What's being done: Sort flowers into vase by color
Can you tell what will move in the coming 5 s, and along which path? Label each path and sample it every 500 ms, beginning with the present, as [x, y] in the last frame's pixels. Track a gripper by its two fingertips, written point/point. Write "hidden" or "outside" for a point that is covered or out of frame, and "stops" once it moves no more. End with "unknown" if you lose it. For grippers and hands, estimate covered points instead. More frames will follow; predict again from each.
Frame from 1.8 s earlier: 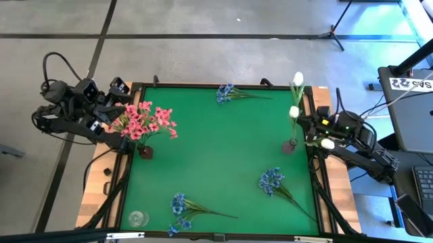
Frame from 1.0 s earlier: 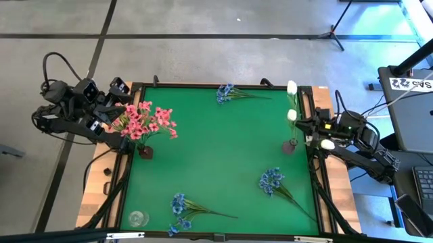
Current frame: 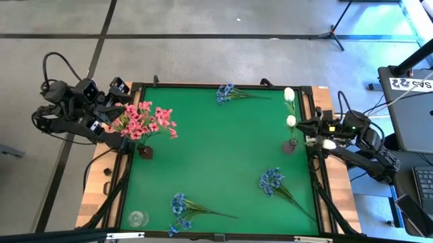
white tulip: [292, 113] [291, 121] [290, 129] [290, 131] [290, 131] [290, 131] [289, 131] [289, 129] [293, 113] [299, 102] [313, 107]
robot's right gripper: [294, 126]/[294, 125] [300, 127]/[300, 122] [305, 118]/[309, 116] [292, 106]/[298, 105] [287, 93]/[293, 94] [285, 116]/[291, 114] [281, 123]/[289, 121] [284, 117]/[285, 116] [284, 85]/[284, 85] [296, 91]/[296, 91] [313, 94]/[313, 94]

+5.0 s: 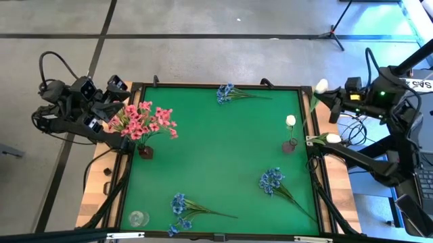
white tulip: [313, 107] [309, 109] [306, 111] [298, 112] [287, 114] [273, 118] [265, 124] stops
white tulip: [292, 132] [298, 160] [304, 187] [306, 198] stops
white tulip: [317, 140] [322, 160] [327, 180] [329, 188] [329, 188] [329, 188] [329, 188] [329, 188] [329, 188] [329, 186] [327, 181]
purple glass vase: [290, 146] [293, 151] [296, 156] [297, 158] [297, 158] [297, 158] [297, 158] [297, 158] [297, 158] [296, 158] [290, 160]
robot's left gripper: [131, 95]/[124, 104] [131, 95]/[125, 105] [131, 95]/[125, 105] [136, 97]/[130, 107] [183, 109]/[180, 119] [195, 112]/[193, 121] [196, 118]/[194, 126] [187, 104]/[186, 112] [182, 102]/[181, 111] stops
robot's right gripper: [313, 94]/[313, 94] [306, 101]/[306, 100] [306, 97]/[307, 96] [300, 98]/[300, 97] [284, 102]/[284, 102] [261, 97]/[262, 96] [257, 111]/[263, 110] [274, 146]/[284, 139] [296, 169]/[305, 161] [293, 170]/[303, 163] [289, 173]/[297, 168]

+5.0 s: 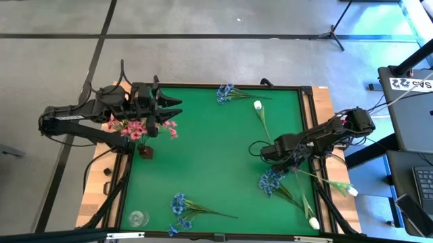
white tulip: [327, 181] [329, 185] [317, 175] stops
purple glass vase: [290, 160] [290, 162] [273, 146] [269, 144] [268, 144] [267, 142] [275, 142] [281, 141] stops
robot's left gripper: [182, 102]/[181, 110] [182, 102]/[181, 110] [182, 102]/[181, 110] [182, 105]/[181, 113] [189, 111]/[188, 119] [193, 108]/[192, 117] [193, 106]/[192, 114] [192, 104]/[193, 112] [192, 104]/[193, 112] [193, 111]/[193, 120] [194, 114]/[194, 123]
robot's right gripper: [289, 173]/[297, 168] [295, 175]/[299, 172] [275, 158]/[279, 156] [269, 153]/[276, 149] [269, 145]/[279, 140] [271, 153]/[280, 146] [269, 156]/[277, 149] [272, 152]/[281, 146] [273, 154]/[278, 144] [270, 145]/[273, 135] [272, 146]/[274, 139]

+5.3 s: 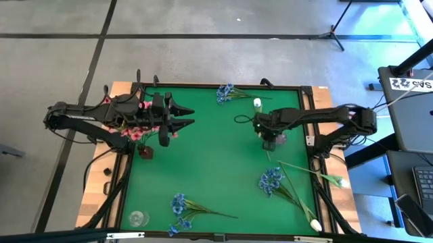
purple glass vase: [277, 137] [274, 126] [275, 117] [275, 118] [271, 120] [266, 119] stops
robot's left gripper: [194, 112]/[194, 121] [194, 112]/[194, 121] [194, 112]/[194, 120] [194, 113]/[194, 121] [194, 113]/[194, 120] [194, 113]/[194, 121] [194, 112]/[195, 120] [194, 112]/[194, 119] [193, 112]/[194, 119] [185, 110]/[184, 118] [173, 107]/[172, 116]
robot's right gripper: [266, 138]/[267, 133] [264, 110]/[267, 108] [274, 107]/[278, 105] [273, 108]/[277, 106] [268, 106]/[272, 105] [262, 108]/[267, 106] [259, 110]/[264, 108] [255, 115]/[265, 110] [259, 119]/[268, 114] [267, 133]/[276, 130] [255, 148]/[261, 148]

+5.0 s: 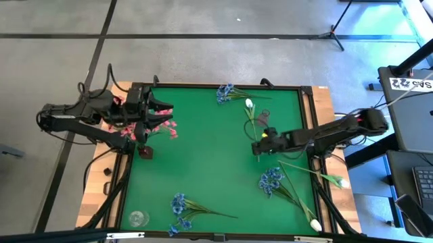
white tulip: [254, 124] [250, 124] [243, 144] [242, 144] [241, 144] [239, 144] [234, 95] [248, 91] [263, 88] [267, 89] [264, 93]
robot's left gripper: [173, 107]/[172, 116] [172, 111]/[171, 120] [171, 114]/[170, 123] [171, 112]/[170, 121] [171, 112]/[170, 121] [170, 112]/[169, 121] [170, 114]/[168, 123] [168, 133]/[162, 143] [166, 136]/[160, 145] [166, 133]/[161, 143] [166, 125]/[161, 135]
robot's right gripper: [255, 148]/[261, 148] [257, 152]/[257, 152] [257, 165]/[258, 164] [241, 146]/[247, 140] [239, 141]/[243, 137] [235, 141]/[236, 140] [231, 94]/[231, 94] [255, 76]/[255, 76] [270, 80]/[270, 80] [266, 89]/[268, 87] [267, 98]/[275, 90]

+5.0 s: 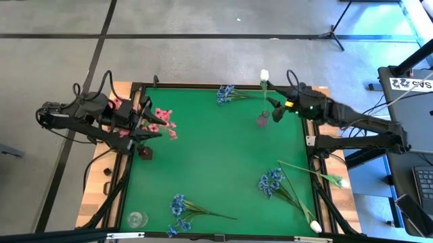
white tulip: [300, 202] [300, 202] [300, 202] [300, 202] [300, 202] [300, 202] [300, 202] [300, 202] [298, 198] [296, 194] [295, 190]
white tulip: [318, 174] [318, 174] [318, 174] [318, 174] [309, 175] [285, 173] [279, 172] [280, 170] [275, 170] [269, 170] [263, 170]
blue flower bunch: [281, 190] [281, 190] [281, 190] [281, 190] [281, 190] [281, 190] [281, 190] [281, 189] [278, 188] [275, 187] [271, 186]
robot's left gripper: [166, 125]/[161, 135] [162, 125]/[158, 135] [161, 139]/[155, 149] [159, 141]/[153, 151] [155, 146]/[147, 155] [156, 143]/[149, 152] stops
robot's right gripper: [267, 98]/[275, 90] [272, 137]/[279, 135] [269, 161]/[279, 163] [283, 168]/[290, 162] [284, 165]/[285, 165] [253, 173]/[253, 171] [275, 169]/[285, 169] [277, 169]/[286, 174] [276, 160]/[281, 162] [262, 163]/[268, 163] [262, 157]/[271, 158]

